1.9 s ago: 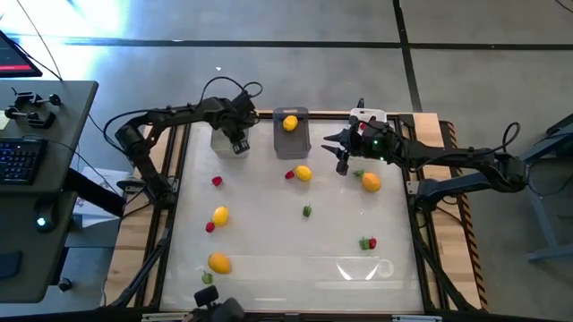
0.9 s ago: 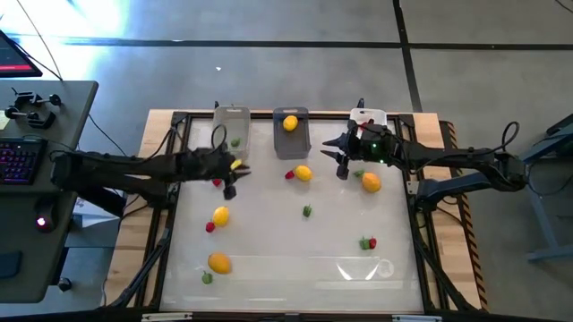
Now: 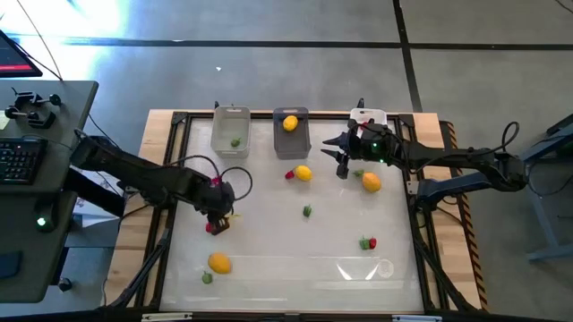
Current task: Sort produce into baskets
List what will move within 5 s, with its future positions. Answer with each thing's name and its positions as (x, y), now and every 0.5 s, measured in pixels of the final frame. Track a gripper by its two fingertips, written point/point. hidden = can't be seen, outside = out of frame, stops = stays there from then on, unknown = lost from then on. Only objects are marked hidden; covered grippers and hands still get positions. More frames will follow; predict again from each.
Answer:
yellow lemon: (220, 216) (220, 216) (218, 216) hidden (250, 178) (270, 138) (283, 129) (283, 132) (284, 136) hidden hidden
robot's left gripper: (221, 210)/(222, 215) (215, 211)/(222, 221) (211, 209)/(219, 220) (217, 208)/(222, 218) (241, 178)/(245, 186) (263, 134)/(268, 142) (280, 125)/(283, 133) (282, 131)/(284, 140) (280, 126)/(283, 137) (293, 118)/(293, 120) (294, 132)/(294, 132)

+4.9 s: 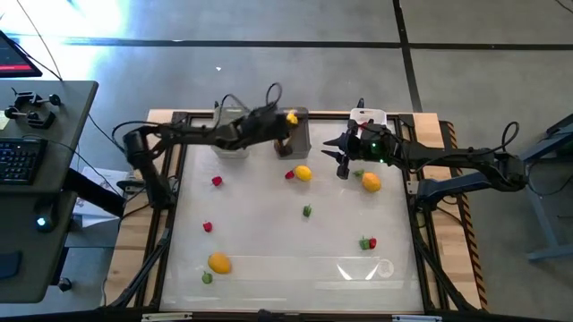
small green pepper: (364, 243) (364, 243) (364, 243) (364, 243) (364, 245) (343, 253) (329, 258) stops
robot's left gripper: (297, 126)/(297, 126) (278, 165)/(278, 165) (264, 185)/(264, 185) (263, 184)/(263, 184) (263, 183)/(263, 183) (263, 181)/(263, 181) (262, 173)/(262, 173) stops
robot's right gripper: (322, 150)/(324, 144) (323, 151)/(324, 146) (327, 165)/(328, 160) (355, 207)/(357, 202) (366, 233)/(370, 223) (370, 243)/(374, 230) (369, 245)/(373, 231) (373, 248)/(379, 236) (370, 244)/(379, 234) (372, 243)/(379, 237) (373, 245)/(380, 239)

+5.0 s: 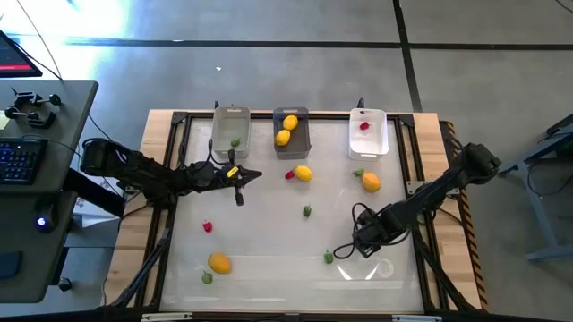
robot's right gripper: (373, 245)/(380, 239) (363, 237)/(365, 235) (349, 167)/(351, 165) (360, 133)/(363, 132) (365, 131)/(367, 129) (364, 130)/(371, 127) (354, 128)/(364, 120) (319, 155)/(325, 145) (308, 174)/(314, 164) (298, 180)/(306, 166) (288, 184)/(293, 169)

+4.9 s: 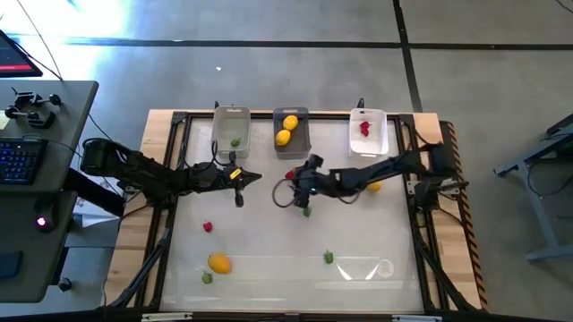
robot's right gripper: (289, 185)/(295, 170) (288, 179)/(289, 164) (290, 175)/(291, 166) (288, 172)/(288, 169) (289, 158)/(290, 155) (354, 126)/(357, 125) (367, 130)/(370, 129) (369, 133)/(373, 131) (368, 129)/(376, 126) (352, 144)/(359, 138) (346, 182)/(349, 174)

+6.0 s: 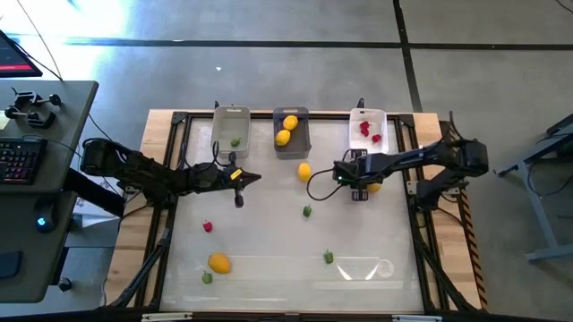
robot's right gripper: (353, 179)/(353, 171) (350, 175)/(350, 175) (353, 176)/(353, 174) (358, 181)/(357, 176) (357, 177)/(357, 173) (358, 177)/(357, 174) (359, 176)/(359, 176) (343, 175)/(343, 175) (355, 170)/(359, 168) (360, 170)/(369, 168) (356, 170)/(359, 168)

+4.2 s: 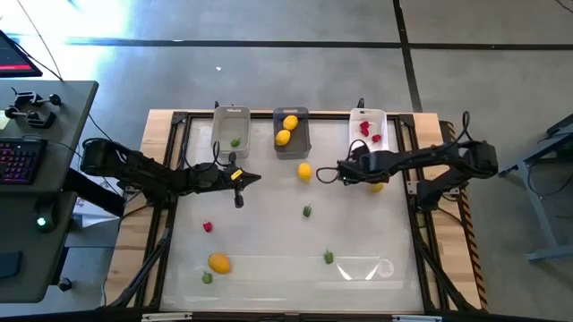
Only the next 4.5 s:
small green pepper: hidden hidden hidden hidden (302, 195) (301, 199) (300, 203) (300, 206) (298, 208) (298, 198)
robot's left gripper: (261, 178)/(261, 178) (261, 178)/(261, 178) (261, 178)/(261, 178) (276, 190)/(276, 195) (290, 192)/(288, 203) (295, 197)/(292, 208) (301, 200)/(299, 211) (301, 202)/(299, 209) (299, 205)/(298, 209) (298, 195)/(297, 198)
robot's right gripper: (358, 168)/(367, 166) (362, 170)/(368, 168) (343, 171)/(346, 169) (307, 185)/(308, 182) (302, 196)/(302, 192) (301, 202)/(302, 198) (301, 204)/(301, 201) (301, 206)/(301, 203) (301, 205)/(301, 196) (310, 190)/(313, 176)

